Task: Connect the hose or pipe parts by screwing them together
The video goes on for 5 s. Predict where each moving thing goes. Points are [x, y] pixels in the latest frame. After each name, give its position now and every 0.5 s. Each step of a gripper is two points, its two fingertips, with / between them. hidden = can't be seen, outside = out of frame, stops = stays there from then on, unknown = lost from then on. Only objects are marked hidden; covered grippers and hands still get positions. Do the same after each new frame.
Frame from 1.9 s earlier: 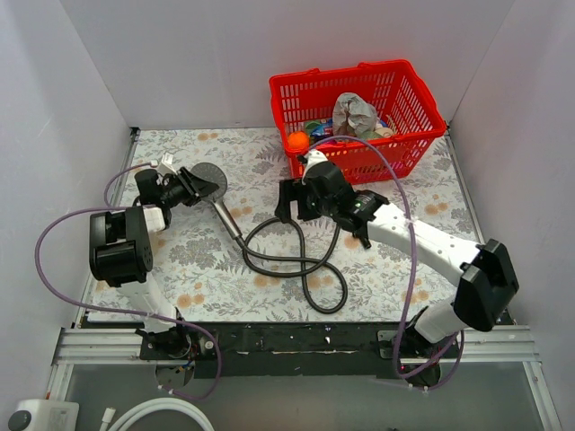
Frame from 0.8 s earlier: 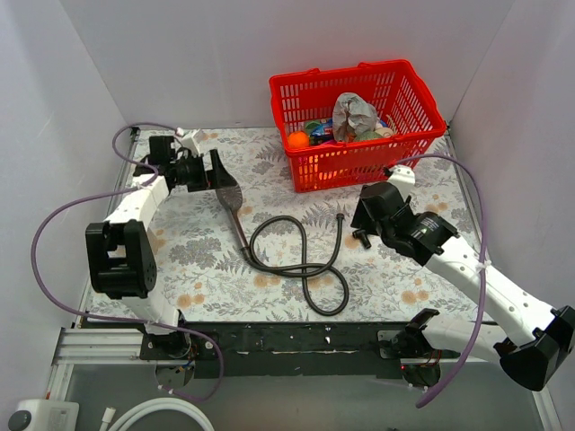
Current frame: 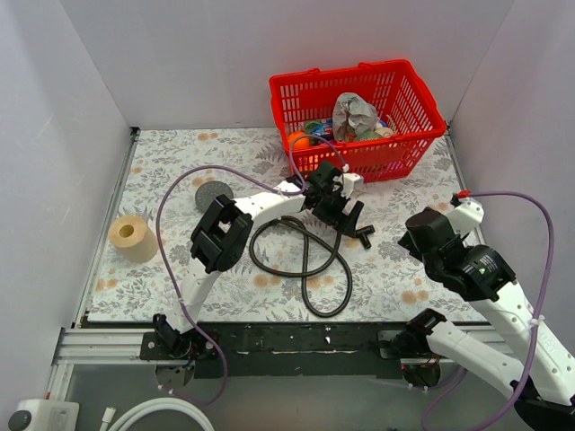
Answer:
dark flexible hose: [303, 265] [294, 271] [272, 283] stops
black T-shaped fitting: [364, 236] [364, 236] [364, 236] [364, 236] [364, 236] [364, 236] [364, 236] [364, 236] [364, 239] [374, 251] [375, 253]
robot's left gripper: [332, 223]/[353, 236] [329, 245]/[334, 252] [299, 274]/[301, 288] [314, 262]/[316, 282] [320, 265]/[326, 278] [322, 267]/[326, 275] [324, 280]/[327, 287] [317, 282]/[319, 289] [322, 283]/[321, 291] [331, 284]/[330, 292] [332, 286]/[331, 294]
robot's right gripper: [408, 233]/[426, 244] [414, 238]/[420, 241] [403, 237]/[415, 244] [390, 243]/[409, 253] [390, 238]/[407, 248] [388, 235]/[406, 246] [375, 232]/[390, 248] [362, 221]/[372, 235] [361, 228]/[364, 233] [373, 244]/[377, 250] [371, 240]/[379, 253]

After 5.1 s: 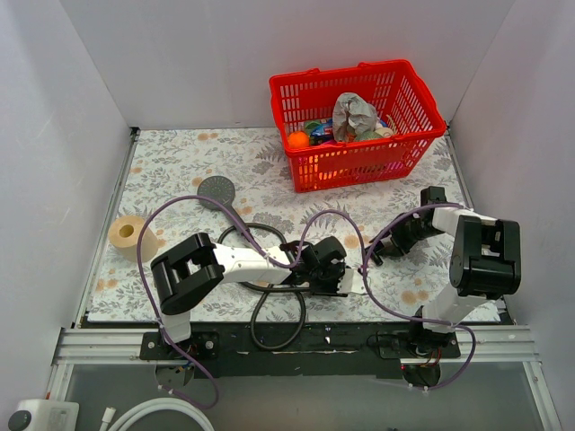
black T-shaped fitting: [376, 253] [378, 255] [384, 255] [389, 253] [387, 260] [385, 264] [385, 264] [385, 264] [385, 264] [386, 263] [389, 247]
robot's left gripper: [333, 286]/[331, 294] [336, 288]/[335, 296] [342, 282]/[341, 290] [343, 288]/[342, 296] [344, 288]/[343, 300] [338, 284]/[338, 308] [336, 285]/[338, 300] [340, 286]/[342, 300] [339, 286]/[341, 301] [339, 291]/[340, 299] [340, 281]/[342, 289]
robot's right gripper: [371, 242]/[378, 253] [374, 250]/[377, 253] [382, 247]/[385, 252] [387, 247]/[391, 251] [386, 248]/[390, 253] [383, 255]/[387, 259] [383, 255]/[387, 259] [384, 255]/[388, 259] [384, 255]/[388, 259] [384, 254]/[388, 259] [390, 240]/[394, 245]

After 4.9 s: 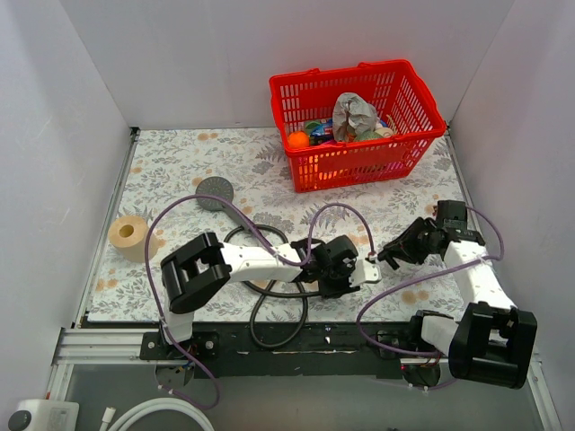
black T-shaped fitting: [389, 258] [390, 172] [342, 165] [315, 184] [314, 196] [311, 203] [311, 204] [312, 207] [313, 204] [312, 198] [309, 190]
robot's left gripper: [338, 288]/[338, 296] [345, 220]/[348, 230] [309, 222]/[312, 233] [300, 213]/[302, 224] [305, 213]/[306, 224] [306, 212]/[307, 223] [308, 213]/[309, 225] [310, 215]/[312, 226] [310, 209]/[313, 219] [309, 202]/[312, 212] [307, 195]/[311, 204]
robot's right gripper: [387, 247]/[391, 252] [391, 165]/[397, 167] [342, 161]/[346, 152] [315, 188]/[315, 177] [313, 203]/[313, 192] [309, 208]/[309, 198] [308, 211]/[307, 201] [308, 211]/[308, 202] [311, 205]/[312, 197] [310, 198]/[313, 190] [303, 189]/[308, 183]

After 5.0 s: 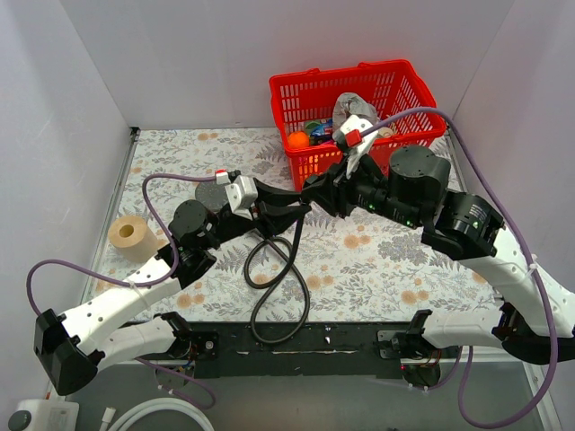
black T-shaped fitting: [309, 189] [306, 184] [305, 182] [303, 182] [297, 184] [290, 185] [282, 183] [280, 179] [280, 175] [286, 179] [291, 188]
robot's left gripper: [307, 195]/[311, 204] [304, 187]/[309, 195] [301, 184]/[306, 192] [300, 186]/[306, 194] [293, 190]/[298, 198] [286, 190]/[292, 198] [278, 181]/[285, 187] [278, 181]/[285, 187] [277, 181]/[284, 188] [286, 186]/[292, 193] [291, 191]/[296, 199]
robot's right gripper: [303, 189]/[309, 183] [304, 181]/[311, 177] [300, 178]/[309, 176] [299, 180]/[309, 179] [292, 184]/[300, 182] [284, 185]/[293, 183] [251, 204]/[287, 193] [257, 199]/[296, 184] [308, 178]/[308, 178] [283, 204]/[283, 204] [276, 200]/[276, 200]

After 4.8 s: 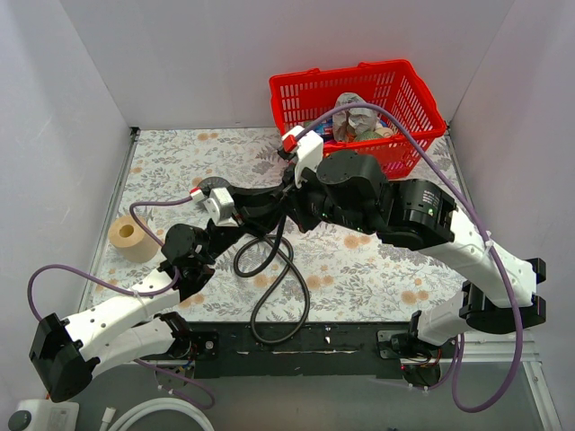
dark flexible hose: [271, 273] [272, 278] [273, 287] [274, 291] [275, 285] [276, 281] [274, 280] [273, 285] [273, 288] [269, 287] [263, 283]
black T-shaped fitting: [289, 182] [295, 201] [312, 226] [322, 242] [316, 223] [312, 210] [312, 210] [319, 218] [324, 227] [318, 238] [312, 250]
robot's left gripper: [288, 187]/[294, 195] [297, 200]/[302, 209] [308, 229]/[310, 239] [312, 245]/[310, 255] [308, 226]/[308, 236] [304, 209]/[307, 219] [309, 208]/[312, 217] [312, 218]/[315, 227] [314, 233]/[315, 242] [311, 225]/[313, 234] [301, 252]/[303, 259]
robot's right gripper: [278, 204]/[278, 204] [274, 191]/[274, 191] [278, 180]/[278, 180] [301, 204]/[301, 204] [316, 213]/[316, 213] [316, 217]/[316, 217] [304, 218]/[304, 218] [290, 194]/[290, 194] [309, 172]/[309, 172] [348, 199]/[351, 198] [345, 221]/[378, 212]

